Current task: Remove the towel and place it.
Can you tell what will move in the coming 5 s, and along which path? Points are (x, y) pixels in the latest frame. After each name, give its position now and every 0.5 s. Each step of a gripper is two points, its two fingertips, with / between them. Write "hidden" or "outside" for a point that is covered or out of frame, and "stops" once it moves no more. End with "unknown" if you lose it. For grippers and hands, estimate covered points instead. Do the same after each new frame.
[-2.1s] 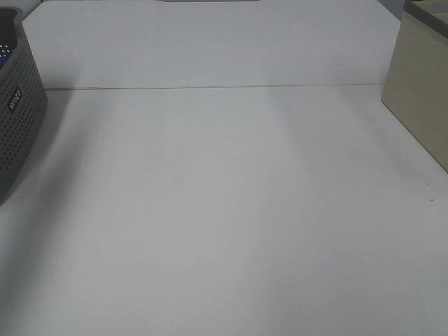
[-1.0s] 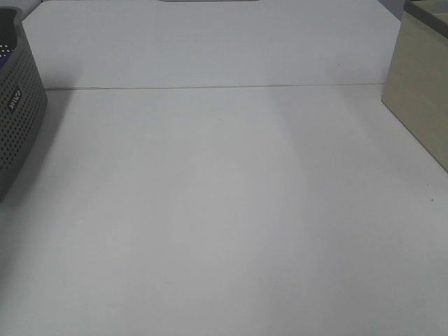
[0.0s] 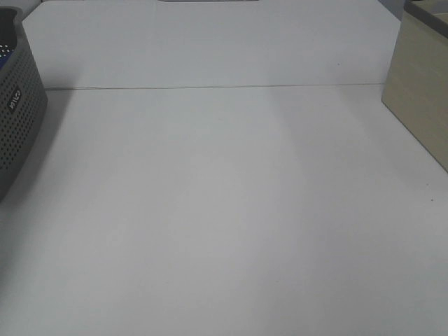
blue towel: (3, 60) (3, 60) (3, 60) (3, 60) (3, 57) (13, 41) (40, 40) (67, 46) (76, 49) (77, 50) (81, 52)
right gripper: outside outside outside outside outside outside (331, 129)/(364, 82) (296, 78)/(314, 46) (216, 51)/(226, 26) (148, 54)/(160, 29) (135, 60)/(148, 38)

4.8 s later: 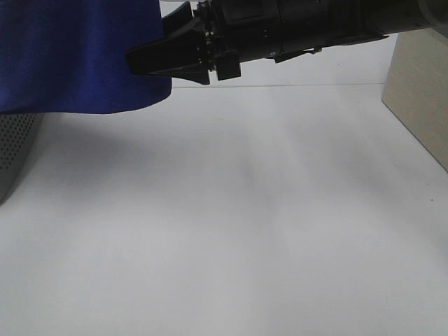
blue towel: (78, 52) (84, 51) (90, 50) (125, 36) (168, 56) (184, 52) (200, 48) (216, 45) (204, 42) (198, 42) (205, 44)
right gripper: (127, 62)/(143, 36) (146, 57)/(155, 41) (165, 52)/(167, 46) (212, 29)/(211, 24) outside outside outside outside outside outside outside

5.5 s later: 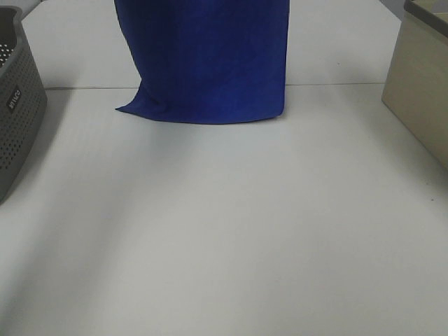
blue towel: (206, 49) (205, 55) (178, 63) (168, 72) (182, 104) (196, 139) (199, 205) (197, 242) stops
right gripper: outside outside outside outside outside (356, 107)/(363, 113) (374, 188)/(382, 195) outside outside outside outside

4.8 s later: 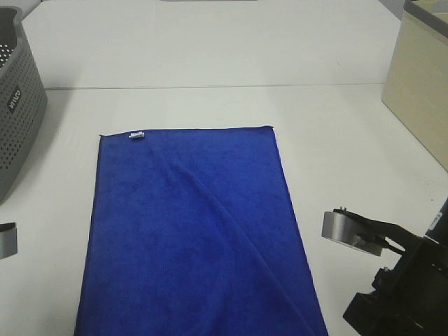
right gripper: outside outside outside outside outside outside outside outside outside (315, 310)/(357, 306) (336, 174)/(375, 185)

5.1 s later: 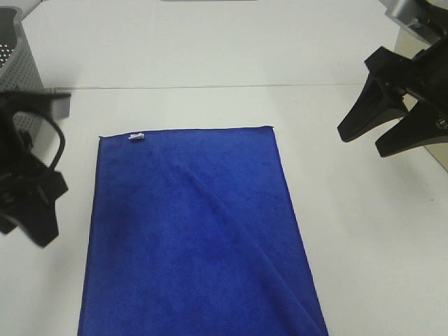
blue towel: (195, 242) (195, 242) (195, 242) (195, 242) (195, 242) (195, 242) (195, 242) (196, 242) (198, 241) (200, 239) (203, 237)
left gripper: (6, 232)/(46, 244) (51, 141)/(89, 144) (60, 126)/(95, 126) (60, 134)/(93, 132) (65, 144)/(98, 138) (72, 147)/(103, 141) (81, 149)/(113, 143) (101, 148)/(132, 142) (118, 145)/(149, 141) (124, 138)/(145, 135) (130, 131)/(142, 129)
right gripper: (342, 137)/(379, 153) (351, 100)/(389, 111) (343, 89)/(380, 89) (298, 111)/(331, 107) (287, 132)/(318, 131) (278, 137)/(308, 138) (267, 139)/(297, 142) (255, 137)/(283, 141) (245, 134)/(272, 139) (255, 130)/(273, 133) (264, 127)/(275, 128)

